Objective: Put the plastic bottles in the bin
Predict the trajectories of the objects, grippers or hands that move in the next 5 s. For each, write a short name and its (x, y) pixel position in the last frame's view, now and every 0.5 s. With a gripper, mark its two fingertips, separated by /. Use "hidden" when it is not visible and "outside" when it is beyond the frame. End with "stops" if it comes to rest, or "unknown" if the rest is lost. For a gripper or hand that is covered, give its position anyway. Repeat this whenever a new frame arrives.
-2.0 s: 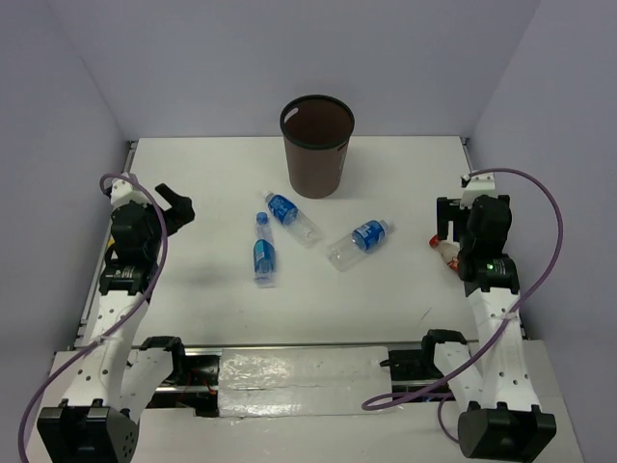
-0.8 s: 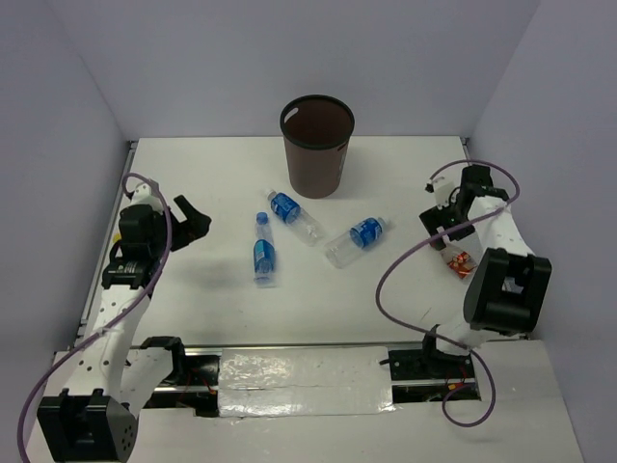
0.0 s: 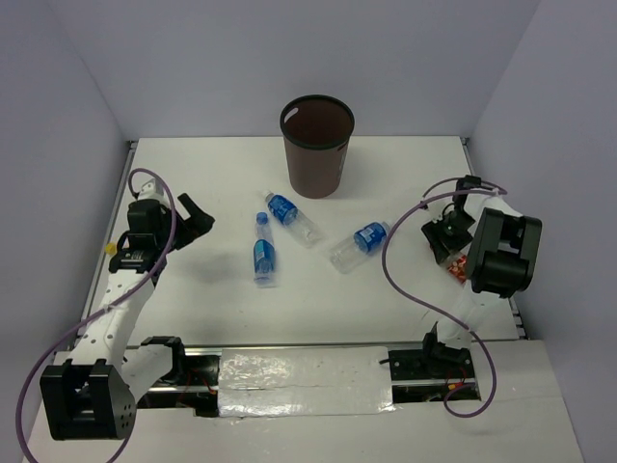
red-capped bottle with red label: (453, 263) (382, 158) (321, 115) (316, 132) hidden hidden hidden hidden hidden hidden hidden
yellow-capped bottle with orange label: (133, 256) (133, 256) (133, 256) (133, 256) (133, 256) (137, 257) (156, 237) (245, 135) (301, 104) hidden hidden
robot's left gripper: (186, 232)/(212, 218) (182, 244)/(206, 225) (164, 255)/(188, 232) (139, 252)/(164, 228) (112, 262)/(133, 235) (129, 266)/(145, 244) (151, 241)/(162, 225) (250, 135)/(261, 127) (306, 102)/(318, 94) (306, 100)/(325, 90) (272, 105)/(296, 98)
robot's right gripper: (438, 262)/(452, 253) (363, 159)/(374, 141) (302, 115)/(315, 97) (288, 111)/(311, 87) (313, 121)/(332, 96) (334, 154)/(352, 135) (347, 172)/(365, 153) (356, 191)/(375, 173) (361, 206)/(381, 189) (360, 224)/(374, 203) (364, 256)/(353, 225)

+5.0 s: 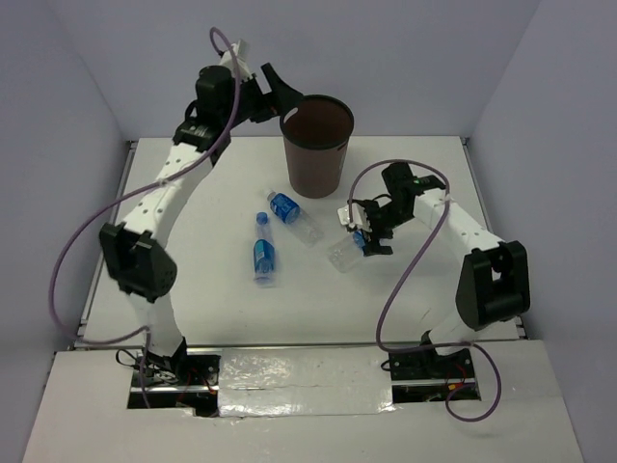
white-capped bottle with blue label: (359, 244) (360, 242) (355, 233) (327, 187) (310, 124) (319, 88) (321, 141) (322, 151) stops
blue-capped bottle with light blue label: (264, 250) (264, 250) (264, 250) (264, 250) (264, 250) (264, 250) (264, 250) (263, 245) (293, 174) (313, 115) (310, 79)
robot's left gripper: (278, 103)/(302, 95) (216, 180)/(243, 171) (211, 234)/(234, 219) (217, 239)/(238, 223) (222, 249)/(242, 233) (234, 259)/(255, 244) (249, 254)/(273, 242) (260, 250)/(271, 246) (288, 184)/(297, 182) (316, 119)/(323, 115) (310, 81)/(319, 79)
robot's right gripper: (364, 255)/(355, 225) (358, 261)/(344, 237) (353, 255)/(346, 236) (313, 208)/(314, 185) (287, 121)/(303, 103) (294, 77)/(324, 62) (309, 102)/(335, 85) (326, 170)/(341, 141) (346, 231)/(359, 206) (347, 236)/(360, 211) (347, 240)/(360, 215)

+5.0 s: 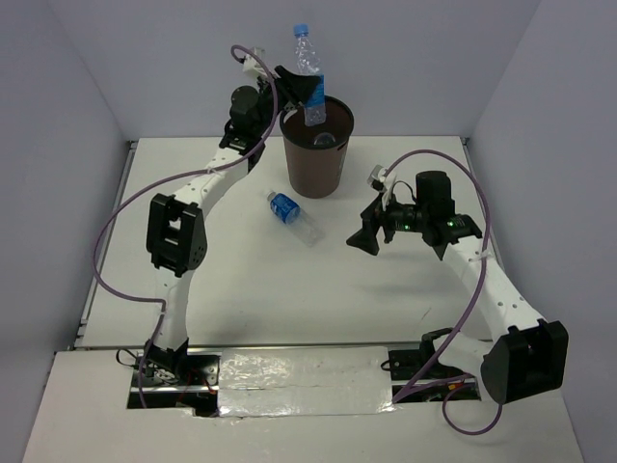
blue-capped bottle with light blue label: (309, 76) (317, 118) stops
white-capped bottle with blue label: (293, 218) (293, 218) (293, 218) (291, 219) (283, 221) (273, 181) (298, 109) (307, 95) (311, 108) (314, 114) (314, 114)
robot's left gripper: (307, 80)/(318, 77) (297, 88)/(320, 85) (251, 92)/(280, 93) (199, 216)/(226, 211) (206, 250)/(229, 240) (211, 255)/(232, 244) (212, 255)/(232, 244) (212, 256)/(232, 245) (213, 259)/(233, 247) (213, 259)/(233, 247) (205, 236)/(229, 228)
robot's right gripper: (347, 240)/(360, 215) (328, 242)/(342, 220) (283, 229)/(305, 210) (291, 230)/(308, 216) (289, 237)/(299, 225) (275, 201)/(283, 185) (305, 122)/(319, 107) (306, 120)/(323, 103) (302, 128)/(323, 106) (300, 121)/(324, 98) (352, 139)/(381, 120)

